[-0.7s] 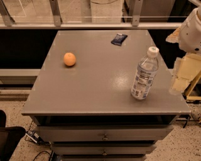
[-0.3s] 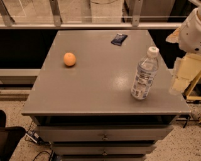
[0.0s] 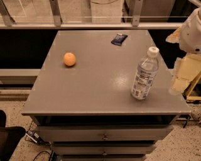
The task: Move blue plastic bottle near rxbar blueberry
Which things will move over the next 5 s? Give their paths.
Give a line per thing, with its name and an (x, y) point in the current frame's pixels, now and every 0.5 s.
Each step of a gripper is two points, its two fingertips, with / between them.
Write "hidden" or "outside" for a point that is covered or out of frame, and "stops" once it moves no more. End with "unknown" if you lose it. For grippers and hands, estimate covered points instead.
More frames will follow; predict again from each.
robot gripper: (166, 40)/(172, 92) (169, 41)/(172, 92) (168, 47)/(168, 94) (165, 56)/(164, 96) (162, 61)/(161, 98) (158, 61)/(156, 97) (154, 59)/(152, 98) (153, 58)/(150, 99) (150, 62)/(145, 92) (147, 67)/(140, 83) (145, 68)/(139, 81)

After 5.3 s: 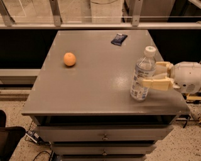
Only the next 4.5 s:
clear plastic bottle with blue label: (143, 75) (144, 70) (147, 50) (148, 31) (146, 25) (144, 24) (141, 27) (139, 30) (137, 30) (137, 30)
robot gripper: (145, 68)/(139, 81) (146, 63)/(139, 76) (149, 45)/(142, 56) (148, 27)/(142, 36) (146, 22)/(140, 29) (144, 22)/(139, 28) (141, 24)/(136, 30) (139, 26)/(134, 32) (137, 26)/(132, 32) (137, 26)/(132, 32)

